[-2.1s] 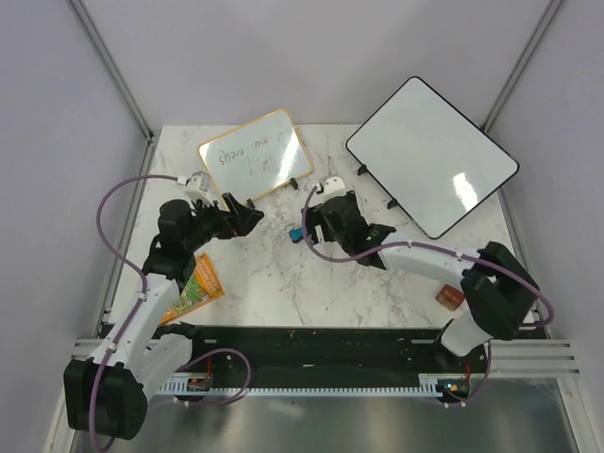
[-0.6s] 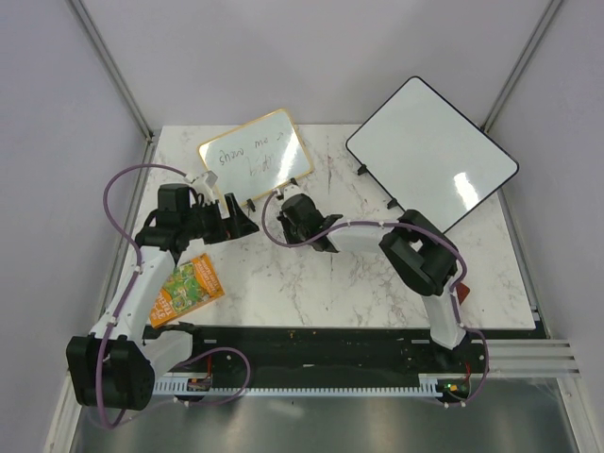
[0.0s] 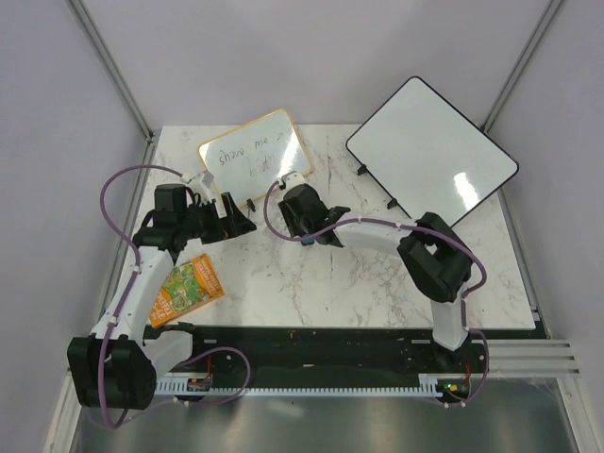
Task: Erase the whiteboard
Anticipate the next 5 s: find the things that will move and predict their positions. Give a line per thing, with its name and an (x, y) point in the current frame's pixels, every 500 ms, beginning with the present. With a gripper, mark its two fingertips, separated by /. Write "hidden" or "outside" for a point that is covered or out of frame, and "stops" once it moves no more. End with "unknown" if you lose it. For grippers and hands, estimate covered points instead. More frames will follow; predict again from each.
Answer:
blue eraser: (303, 236) (305, 234) hidden hidden (314, 214) (294, 161) (281, 147) (281, 154) (284, 159) stops
robot's left gripper: (231, 231)/(254, 225) (232, 231)/(254, 225) (231, 232)/(253, 226) (230, 233)/(252, 226) (209, 181)/(233, 168) (192, 166)/(208, 150) (200, 155)/(213, 144) (204, 153)/(214, 145) (204, 152)/(208, 150) (207, 156)/(210, 154) (211, 156)/(211, 156)
robot's right gripper: (290, 223)/(299, 219) (294, 223)/(316, 214) (302, 232)/(319, 226) (307, 228)/(307, 228) (316, 219)/(316, 219) (294, 161)/(294, 161) (280, 147)/(280, 147) (280, 153)/(280, 153) (284, 160)/(284, 160) (286, 158)/(286, 158) (290, 155)/(290, 155)

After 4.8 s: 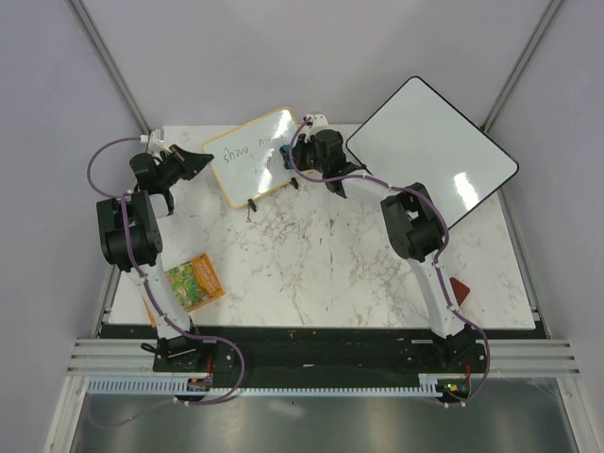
blue eraser: (287, 157) (285, 158) (261, 163) (249, 166) (261, 163) (273, 159) (274, 161) (271, 165) (290, 161) hidden hidden
robot's right gripper: (289, 155)/(289, 155) (290, 157)/(290, 157) (265, 162)/(265, 162) (248, 164)/(248, 164) (281, 149)/(281, 149) (281, 156)/(281, 156) (262, 169)/(262, 169) (254, 175)/(254, 175) (294, 161)/(294, 161) (304, 161)/(304, 161) (292, 161)/(292, 161)

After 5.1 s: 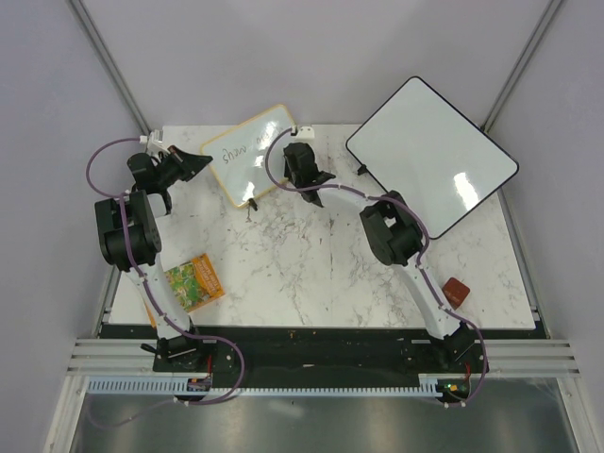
blue eraser: hidden (266, 167) (243, 164) (233, 166) (228, 163) (231, 157) (252, 148) (243, 159) (225, 173) (267, 153) (262, 157)
robot's left gripper: (210, 158)/(210, 158) (211, 158)/(211, 158) (211, 159)/(211, 159) (213, 165)/(213, 165) (215, 169)/(215, 169) (217, 170)/(217, 170) (218, 175)/(218, 175) (219, 175)/(219, 175) (218, 175)/(218, 175) (221, 174)/(221, 174) (224, 176)/(224, 176)
robot's right gripper: (290, 161)/(290, 161) (268, 164)/(268, 164) (240, 162)/(240, 162) (233, 166)/(233, 166) (226, 163)/(226, 163) (233, 156)/(233, 156) (255, 147)/(255, 147) (241, 162)/(241, 162) (226, 173)/(226, 173) (265, 151)/(265, 151) (268, 155)/(268, 155)

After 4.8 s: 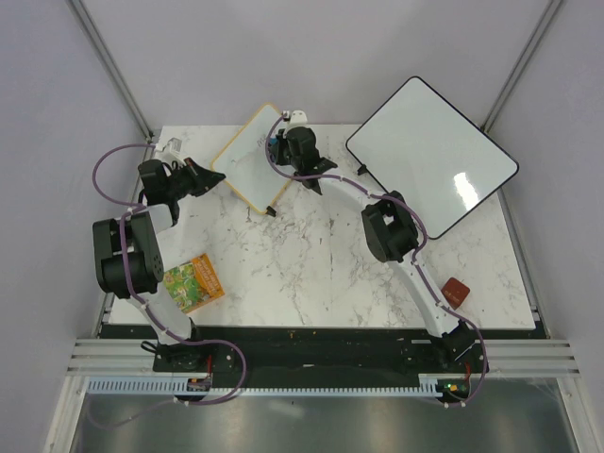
blue eraser: (275, 149) (245, 167) (248, 166) (274, 151) (277, 154) (282, 158) (288, 159) (290, 156) (292, 155) stops
robot's left gripper: (224, 176)/(224, 176) (224, 176)/(224, 176) (224, 176)/(224, 176) (230, 177)/(230, 177) (232, 179)/(232, 179) (234, 185)/(234, 185) (235, 192)/(235, 192) (232, 202)/(235, 202) (224, 204)/(236, 202) (209, 207)/(230, 203) (215, 198)/(233, 193)
robot's right gripper: (273, 150)/(273, 150) (240, 170)/(240, 170) (239, 169)/(239, 169) (276, 150)/(276, 150) (277, 153)/(277, 153) (282, 165)/(282, 165) (288, 155)/(288, 155) (291, 154)/(291, 154) (292, 154)/(292, 154) (293, 154)/(293, 154) (297, 151)/(297, 151)

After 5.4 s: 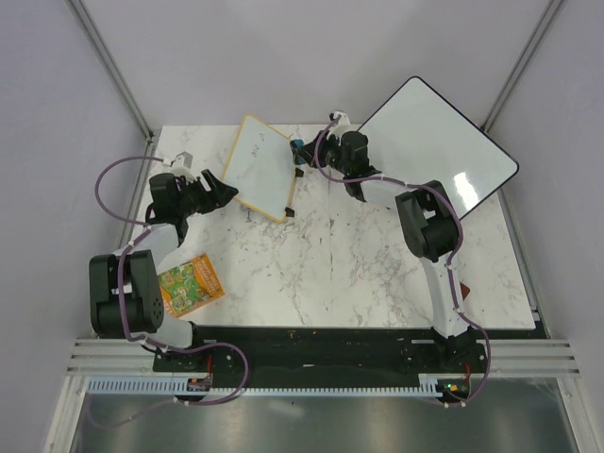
blue eraser: (298, 152) (299, 153) (300, 152) (303, 150) (303, 144) (291, 140) (284, 141) (267, 142) (278, 138) (292, 134) (297, 139)
small yellow-framed whiteboard: (261, 169) (262, 169) (269, 166) (276, 167) (277, 171) stops
robot's left gripper: (220, 195)/(236, 189) (238, 189)/(246, 187) (247, 183)/(247, 183) (246, 183)/(246, 183) (246, 185)/(246, 185) stops
robot's right gripper: (298, 151)/(298, 151) (299, 151)/(299, 151) (299, 151)/(299, 151) (300, 152)/(300, 152) (310, 142)/(310, 142) (291, 139)/(291, 139) (284, 141)/(284, 141) (266, 143)/(266, 143) (278, 135)/(278, 135) (292, 134)/(292, 134) (302, 147)/(302, 147)

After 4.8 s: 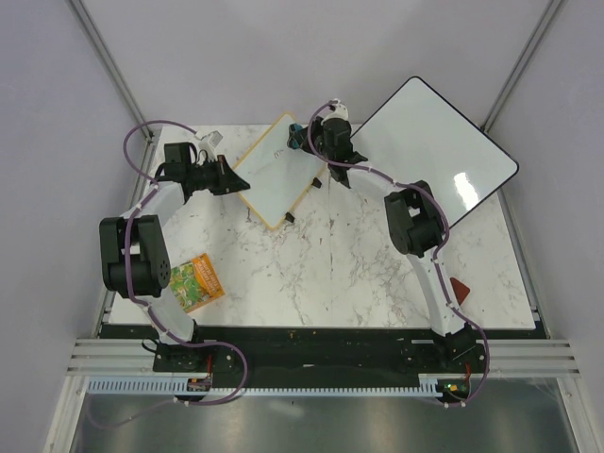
blue eraser: (294, 136) (300, 143) (296, 147) (268, 152) (263, 154) (273, 156) (268, 157) (255, 162) (243, 166) (243, 166) (278, 171)
robot's right gripper: (295, 138)/(295, 138) (302, 147)/(302, 147) (295, 149)/(295, 149) (267, 154)/(267, 154) (262, 155)/(262, 155) (273, 158)/(273, 158) (269, 158)/(269, 158) (255, 163)/(255, 163) (239, 169)/(239, 169) (245, 167)/(245, 167) (282, 169)/(282, 169)

